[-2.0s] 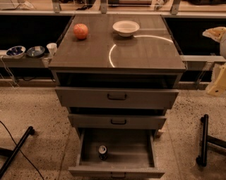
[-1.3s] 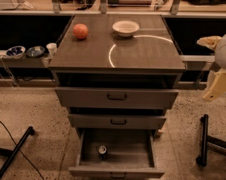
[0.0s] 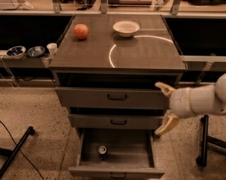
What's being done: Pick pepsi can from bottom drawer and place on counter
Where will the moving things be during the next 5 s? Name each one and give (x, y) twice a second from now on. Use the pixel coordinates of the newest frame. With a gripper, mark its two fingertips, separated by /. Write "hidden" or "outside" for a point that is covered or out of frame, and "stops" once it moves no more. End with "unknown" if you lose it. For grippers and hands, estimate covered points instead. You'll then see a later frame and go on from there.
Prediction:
black wheeled stand leg: (207, 140) (207, 140) (207, 140) (207, 140) (207, 140) (211, 142) (219, 146) (223, 147) stops
robot gripper with yellow fingers: (156, 84)/(156, 133) (148, 93)/(147, 140) (140, 102)/(139, 148) (136, 115)/(133, 157) (136, 128)/(130, 168) (135, 130)/(128, 168) (131, 128)/(121, 163) (126, 128)/(111, 158) (125, 128)/(109, 156) (124, 129)/(107, 156) (122, 132)/(107, 158)

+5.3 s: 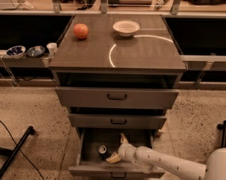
robot gripper with yellow fingers: (121, 133)/(106, 160) (121, 136)/(106, 163) (118, 136)/(104, 163) (114, 137)/(102, 163) (112, 137)/(100, 162) (109, 139)/(98, 162) (106, 140)/(97, 160) (103, 143)/(97, 158) (101, 145)/(96, 156) (102, 144)/(98, 155) (102, 144)/(99, 154)

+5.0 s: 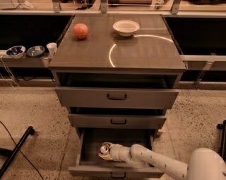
dark blue Pepsi can: (105, 152) (112, 149) (118, 143) (117, 139) (119, 135) (121, 130) (119, 127) (114, 123) (111, 115) (110, 106) (110, 94)
robot gripper with yellow fingers: (102, 144)/(99, 154) (110, 141)/(107, 152) (116, 135)/(113, 147) (116, 131)/(112, 144) (117, 126)/(115, 139) (118, 121)/(116, 135) (114, 118)/(114, 133) (108, 114)/(111, 130) (104, 107)/(107, 123) (103, 99)/(107, 114) (102, 88)/(107, 103)

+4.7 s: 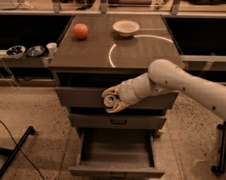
dark blue Pepsi can: (110, 102) (110, 94) (109, 87) (108, 77) (107, 66) (111, 59) (113, 54) (115, 50) stops
robot gripper with yellow fingers: (102, 96)/(107, 110) (102, 88)/(107, 103) (100, 81)/(105, 96) (98, 69)/(104, 86) (98, 58)/(104, 75) (103, 49)/(107, 65) (106, 41)/(108, 57) (110, 36)/(109, 51) (110, 35)/(108, 47) stops

